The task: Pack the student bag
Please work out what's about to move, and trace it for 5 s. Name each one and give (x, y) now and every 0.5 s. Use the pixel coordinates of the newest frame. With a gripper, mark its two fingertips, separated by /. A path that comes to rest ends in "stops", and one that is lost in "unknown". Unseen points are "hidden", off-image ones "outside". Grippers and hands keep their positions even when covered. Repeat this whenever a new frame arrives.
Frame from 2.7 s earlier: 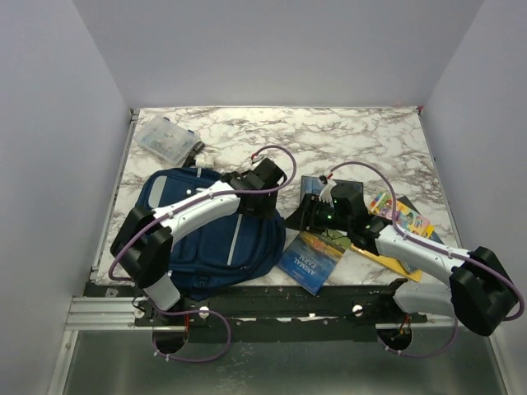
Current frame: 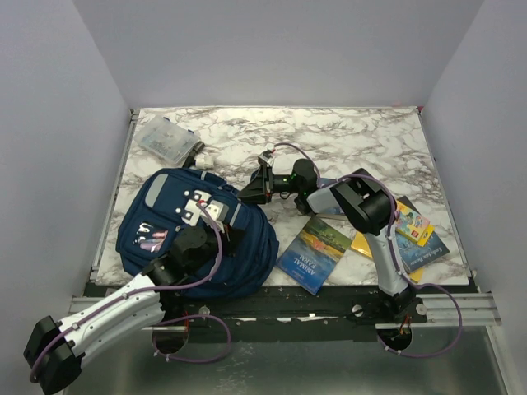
robot's right gripper: (237, 198)/(237, 201) (231, 196)/(232, 199) (229, 200)/(230, 202) (233, 199)/(233, 199) (250, 194)/(250, 194) (262, 202)/(262, 202) (251, 194)/(259, 198) (235, 198)/(242, 208) (233, 195)/(236, 202) (231, 198)/(233, 201) (231, 200)/(233, 202)

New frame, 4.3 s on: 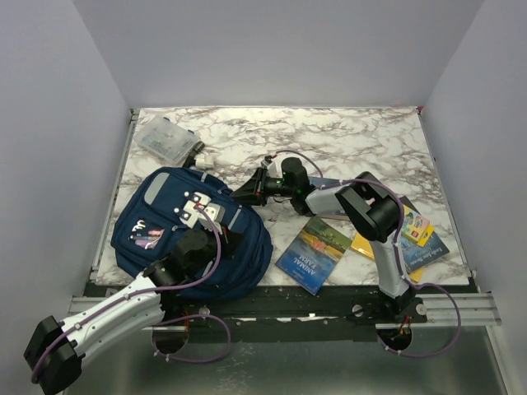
robot's left gripper: (243, 235)/(243, 235) (243, 235)/(243, 235) (243, 235)/(243, 235) (242, 234)/(242, 234) (241, 232)/(241, 232) (238, 232)/(238, 232) (226, 229)/(246, 224) (231, 216)/(247, 203) (228, 219)/(241, 208) (228, 216)/(241, 206) (234, 208)/(239, 206)
robot's right gripper: (231, 197)/(232, 199) (230, 198)/(233, 202) (233, 204)/(234, 205) (244, 198)/(244, 198) (254, 198)/(254, 198) (259, 202)/(259, 202) (261, 208)/(261, 208) (257, 211)/(257, 211) (260, 213)/(260, 213) (260, 216)/(260, 216) (261, 225)/(261, 225)

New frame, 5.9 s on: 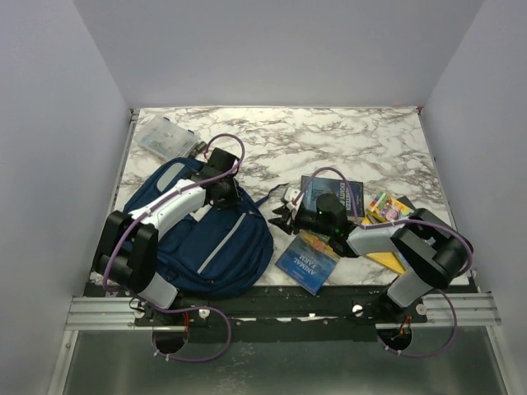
robot's left gripper: (238, 205)/(238, 205) (240, 204)/(240, 204) (238, 204)/(238, 204) (236, 204)/(236, 204) (234, 204)/(234, 204) (233, 199)/(233, 199) (231, 197)/(234, 195) (231, 209)/(246, 204) (241, 211)/(255, 205) (245, 211)/(245, 211) (241, 201)/(241, 201)
robot's right gripper: (268, 220)/(271, 213) (257, 222)/(260, 211) (252, 225)/(253, 212) (248, 225)/(245, 214) (252, 222)/(252, 221) (253, 223)/(254, 223) (250, 232)/(251, 231) (251, 233)/(251, 232) (252, 232)/(252, 232) (255, 232)/(255, 231) (245, 240)/(245, 239)

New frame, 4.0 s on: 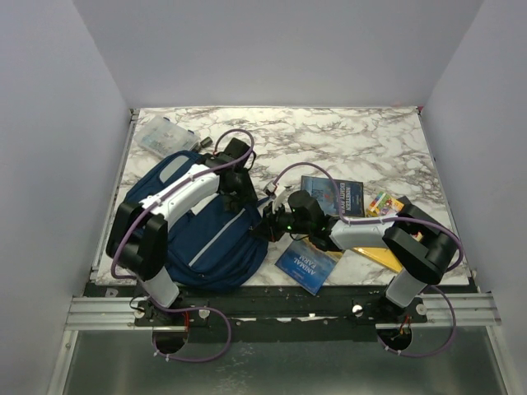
robot's left gripper: (241, 211)/(255, 205) (245, 211)/(245, 211) (241, 201)/(241, 201) (224, 195)/(239, 188) (242, 221)/(259, 220) (258, 220)/(258, 220) (247, 189)/(247, 189) (240, 179)/(240, 179) (237, 175)/(237, 175) (237, 177)/(237, 177) (247, 186)/(247, 186)
robot's right gripper: (252, 232)/(252, 232) (255, 232)/(255, 231) (245, 240)/(245, 239) (250, 240)/(250, 240) (252, 242)/(252, 242) (257, 241)/(257, 241) (247, 236)/(247, 236) (243, 249)/(243, 249) (232, 254)/(232, 254) (224, 259)/(224, 259) (237, 262)/(244, 253)

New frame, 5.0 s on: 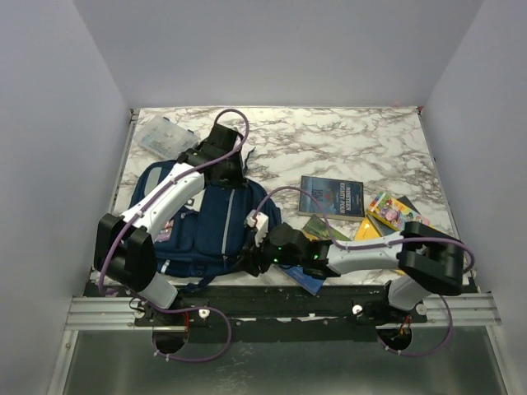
colorful yellow crayon box: (401, 216) (401, 217) (399, 220) (400, 218) (399, 217) (379, 204) (362, 192) (362, 191) (362, 191) (358, 188) (354, 184)
robot's left gripper: (247, 185)/(247, 185) (254, 196)/(254, 196) (254, 199)/(271, 201) (261, 203)/(280, 208) (262, 204)/(281, 209) (263, 205)/(283, 210) (264, 205)/(283, 211) (264, 206)/(283, 212) (263, 206)/(283, 212) (254, 203)/(276, 210) (246, 219)/(266, 226)
robot's right gripper: (237, 263)/(243, 254) (302, 200)/(313, 201) (357, 182)/(367, 193) (419, 194)/(428, 216) (418, 204)/(429, 225) (395, 205)/(404, 219) (351, 200)/(362, 212) (380, 175)/(391, 190) (363, 182)/(369, 192) (364, 183)/(365, 187) (359, 178)/(360, 180)

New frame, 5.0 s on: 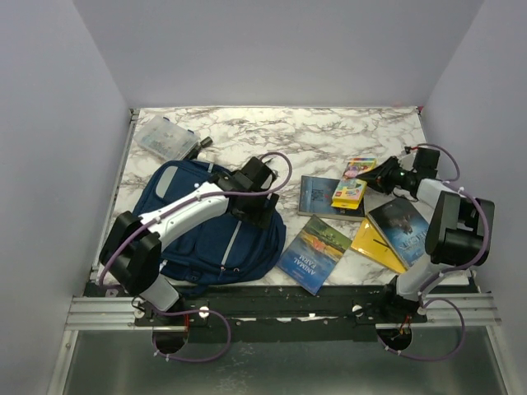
navy blue backpack: (207, 225) (204, 223) (198, 221) (202, 221) (211, 221) (210, 221) (217, 223) (218, 223) (218, 221) stops
colorful yellow crayon box: (354, 184) (318, 197) (295, 210) (264, 230) (256, 225) (246, 224) (248, 225) (246, 223) (246, 221) hidden hidden
robot's left gripper: (246, 219)/(266, 226) (242, 220)/(255, 226) (242, 219)/(242, 219) (242, 210)/(242, 210) (247, 210)/(247, 210) (249, 209)/(249, 209) (251, 210)/(251, 210) (251, 212)/(251, 212) (247, 205)/(247, 205) (253, 205)/(253, 205) (254, 205)/(254, 205)
robot's right gripper: (358, 178)/(359, 180) (322, 189)/(323, 190) (298, 205)/(299, 206) (268, 221)/(269, 223) (259, 215)/(260, 216) (240, 208)/(244, 212) (245, 215)/(255, 220) (251, 216)/(262, 220) (257, 232)/(272, 230) (224, 264)/(240, 261) (223, 255)/(237, 255)

